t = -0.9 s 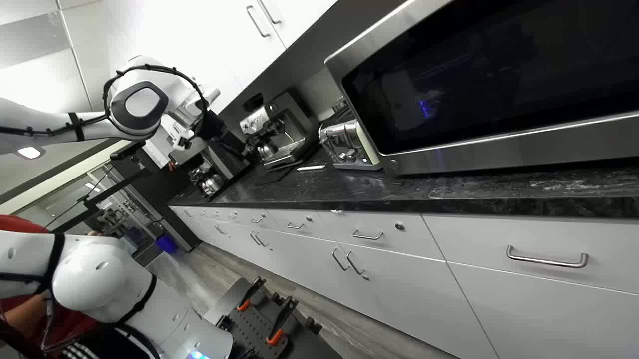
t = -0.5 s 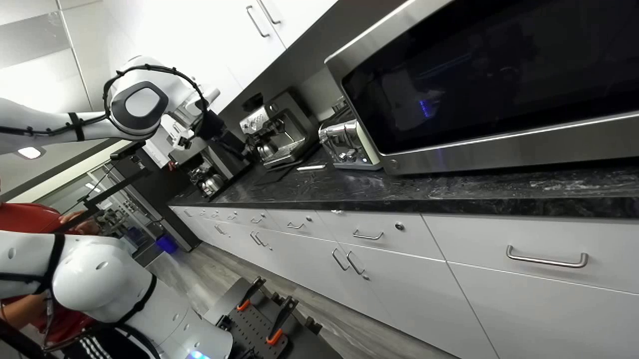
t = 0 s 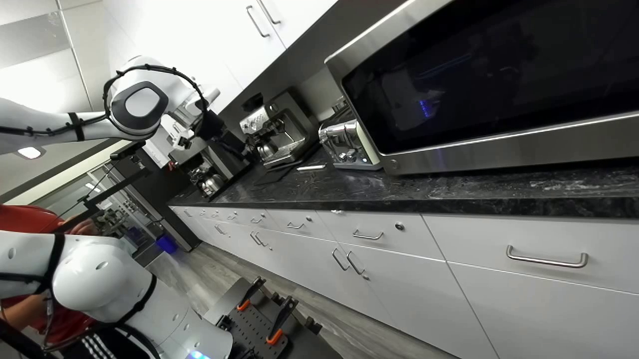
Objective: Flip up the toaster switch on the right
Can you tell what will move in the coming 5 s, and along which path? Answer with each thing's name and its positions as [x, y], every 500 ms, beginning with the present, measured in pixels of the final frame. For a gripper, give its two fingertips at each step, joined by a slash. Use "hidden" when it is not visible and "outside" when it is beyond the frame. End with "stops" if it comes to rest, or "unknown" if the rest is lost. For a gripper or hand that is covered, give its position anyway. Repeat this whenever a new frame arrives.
gripper: [253, 159]/[244, 159] [266, 153]/[260, 153] [298, 155]/[297, 155] [319, 160]/[319, 160] [325, 150]/[325, 150] [351, 152]/[351, 152] [356, 164]/[356, 164] [357, 165]/[357, 165] [358, 165]/[358, 165] [365, 162]/[365, 162] [365, 162]/[364, 162]

